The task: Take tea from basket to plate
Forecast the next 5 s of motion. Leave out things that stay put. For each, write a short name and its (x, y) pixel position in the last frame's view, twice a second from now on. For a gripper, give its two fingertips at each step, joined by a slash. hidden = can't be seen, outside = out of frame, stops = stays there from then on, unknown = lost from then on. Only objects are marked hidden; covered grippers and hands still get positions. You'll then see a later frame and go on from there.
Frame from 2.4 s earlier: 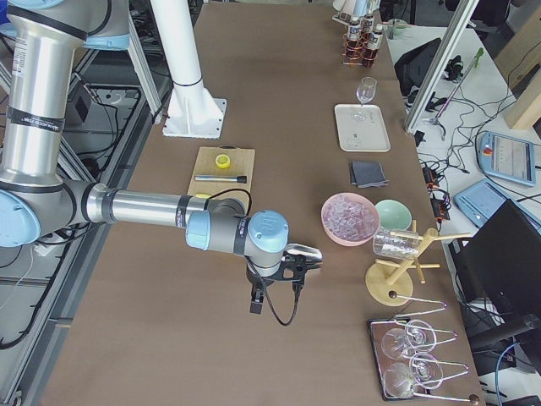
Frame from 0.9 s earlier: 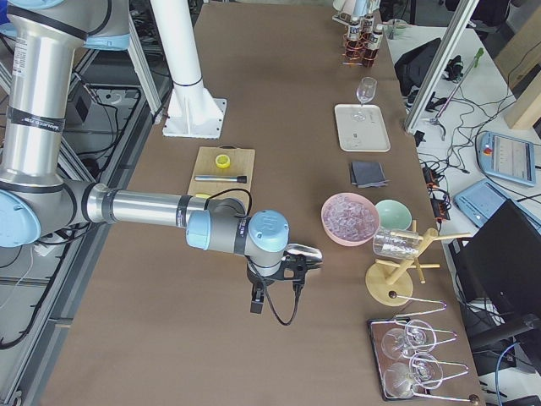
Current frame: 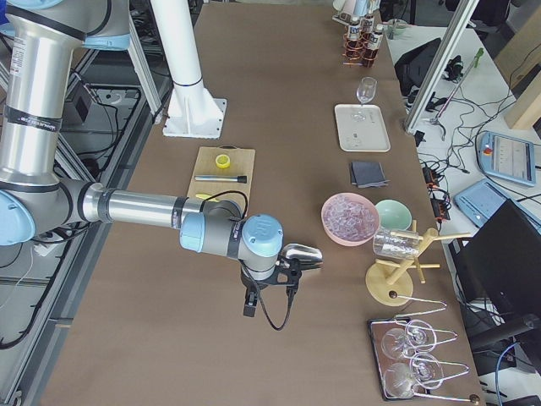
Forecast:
copper wire basket: (359, 41) (359, 41) (359, 41) (359, 41) (359, 41) (359, 41) (359, 39) (359, 37) (351, 34) (343, 31) (335, 29)
tea bottle with white cap: (372, 47) (372, 47) (372, 47) (372, 47) (372, 47) (373, 46) (374, 45) (375, 43) (365, 40) (355, 37) (345, 35)
tea bottle with white cap: (353, 39) (353, 39) (353, 39) (353, 39) (353, 39) (353, 38) (353, 37) (352, 36) (344, 32) (336, 28) (327, 25)
tea bottle with white cap: (366, 31) (366, 31) (366, 31) (366, 31) (366, 31) (366, 31) (365, 29) (364, 28) (359, 23) (353, 19) (347, 15)
robot's left gripper: outside/(333, 0) outside outside outside outside outside/(363, 1) outside outside outside outside outside
robot's right gripper: (257, 279)/(252, 309) (252, 287)/(243, 318) stops

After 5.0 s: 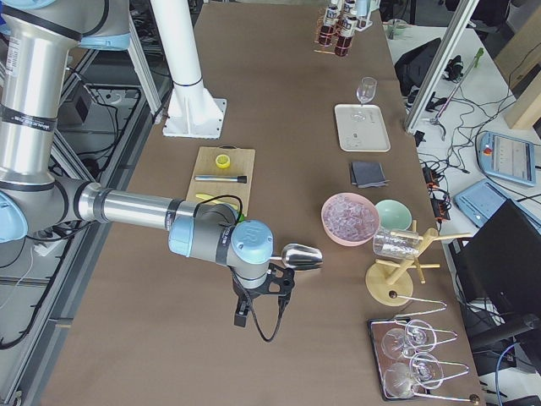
copper wire basket: (336, 28) (324, 41) (312, 53) (299, 68) (281, 90) (272, 102) stops
tea bottle with white cap: (346, 35) (336, 47) (327, 59) (314, 74) (296, 96) (286, 110) (287, 111) stops
tea bottle with white cap: (328, 25) (317, 37) (305, 50) (292, 64) (273, 84) (264, 95) (266, 95) stops
tea bottle with white cap: (347, 14) (334, 27) (320, 40) (307, 54) (292, 74) (285, 85) stops
robot's left gripper: outside outside outside (308, 18)/(304, 19) (287, 46)/(282, 47) (279, 51)/(273, 52) (281, 52)/(276, 53) (284, 56)/(278, 56) stops
robot's right gripper: (251, 288)/(243, 319) (250, 289)/(242, 320) (248, 289)/(239, 320) (248, 290)/(239, 321) (244, 290)/(237, 321) stops

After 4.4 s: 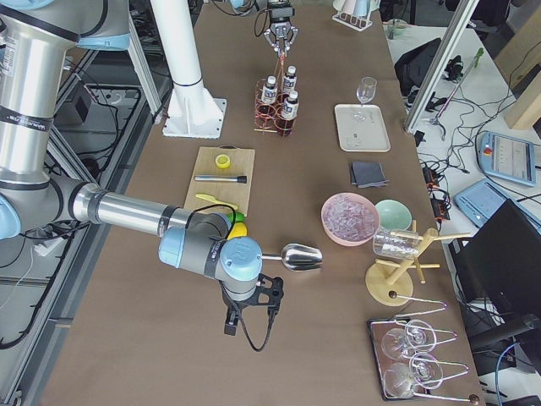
tea bottle with white cap: (288, 114) (287, 114) (287, 114) (287, 114) (287, 114) (287, 114) (288, 114) (288, 112) (291, 111) (300, 99) (312, 88)
robot's right gripper: (240, 294)/(232, 326) (241, 292)/(234, 323) (254, 264)/(246, 294) (277, 213)/(265, 238) (304, 149)/(290, 166) (310, 100)/(296, 111) (305, 90)/(293, 99) (295, 93)/(287, 101) (293, 95)/(289, 99) (299, 89)/(294, 93) (312, 67)/(306, 72)

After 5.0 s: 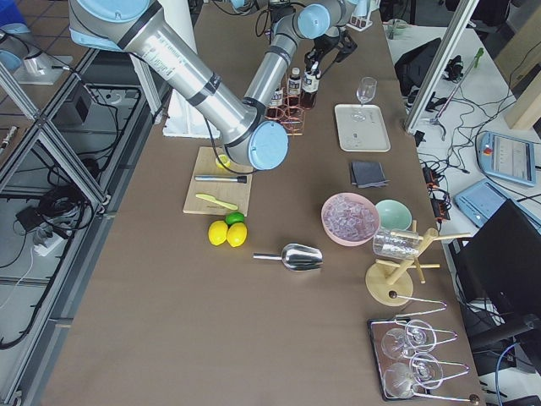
copper wire basket: (283, 105) (282, 100) (282, 95) (296, 76) (313, 55) (330, 34) (340, 33) (350, 35) (359, 36) (362, 40) (361, 40)
tea bottle with white cap: (310, 87) (333, 100) (356, 114) (360, 118) (361, 121) stops
tea bottle with white cap: (275, 100) (274, 95) (274, 90) (288, 71) (305, 51) (322, 30) (333, 29) (344, 31) (355, 32) stops
tea bottle with white cap: (293, 90) (293, 85) (293, 81) (305, 63) (319, 42) (333, 21) (346, 21) (359, 24) (371, 27) stops
robot's left gripper: (286, 58)/(280, 59) (286, 58)/(280, 58) (287, 49)/(282, 50) (291, 31)/(286, 32) (308, 9)/(303, 10) outside outside outside outside stops
robot's right gripper: (311, 68)/(306, 73) (333, 65)/(328, 69) (360, 88)/(356, 92) (368, 105)/(364, 110) (368, 107)/(364, 112) (364, 104)/(361, 109) (367, 99)/(361, 111) (364, 86)/(357, 100) (349, 93)/(342, 109) (325, 132)/(321, 149) (307, 179)/(307, 198)

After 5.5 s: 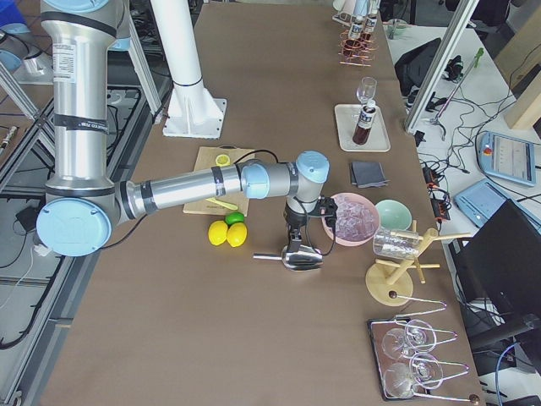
robot's left gripper: outside outside outside outside outside outside outside outside outside outside/(304, 2) outside
robot's right gripper: (292, 221)/(293, 244) (282, 253)/(283, 280) (284, 257)/(286, 284) (285, 258)/(286, 285) (290, 251)/(292, 279) (291, 247)/(293, 275) (290, 249)/(292, 277) (292, 250)/(293, 278) (292, 251)/(293, 279) (292, 252)/(293, 280) (291, 257)/(291, 286)

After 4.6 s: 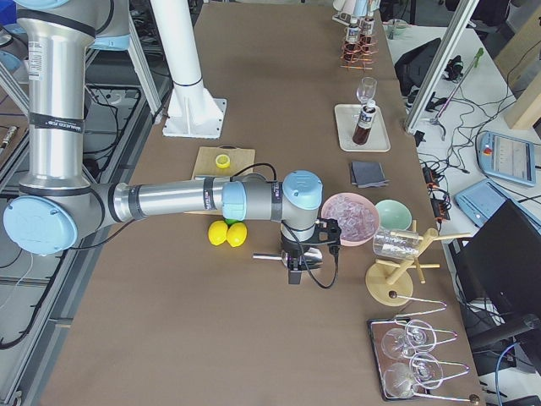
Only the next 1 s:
robot's left gripper: outside/(303, 2) outside outside

